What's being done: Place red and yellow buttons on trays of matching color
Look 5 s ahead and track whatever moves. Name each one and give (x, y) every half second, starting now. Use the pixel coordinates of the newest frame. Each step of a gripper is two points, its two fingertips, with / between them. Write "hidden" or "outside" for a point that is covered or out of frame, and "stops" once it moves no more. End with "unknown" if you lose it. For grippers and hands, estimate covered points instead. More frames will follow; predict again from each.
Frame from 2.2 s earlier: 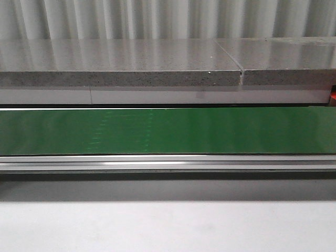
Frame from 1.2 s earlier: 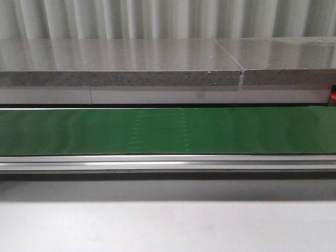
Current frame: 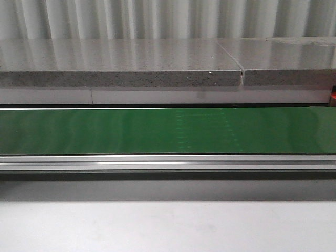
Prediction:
red push button: hidden hidden (7, 110) (22, 109) (41, 109) (61, 109) (82, 108) (100, 108) (121, 108) (141, 108) (161, 107)

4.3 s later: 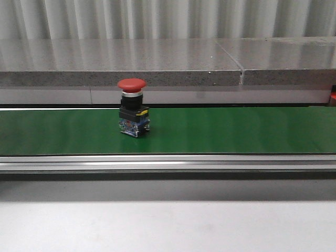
red push button: (133, 108) (153, 107) (173, 107) (193, 107) (213, 107) (233, 107) (256, 107) (278, 107) (298, 106) (319, 106) (333, 107)
yellow push button: hidden hidden hidden (2, 124) (12, 116) (24, 110) (45, 109) (67, 109) (87, 109) (107, 109) (127, 109)
robot's right gripper: outside outside outside outside outside outside outside outside outside outside (324, 101)/outside

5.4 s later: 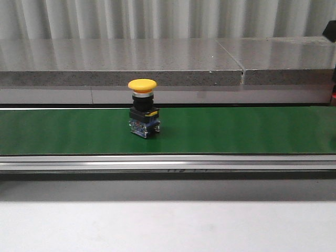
yellow push button: (144, 108) (163, 108) (183, 108) (203, 108) (222, 108) (244, 107) (266, 107) (286, 107) hidden hidden hidden
robot's right gripper: outside outside outside outside outside outside (317, 87)/outside (276, 106)/(304, 102) (294, 96)/(312, 95) outside outside

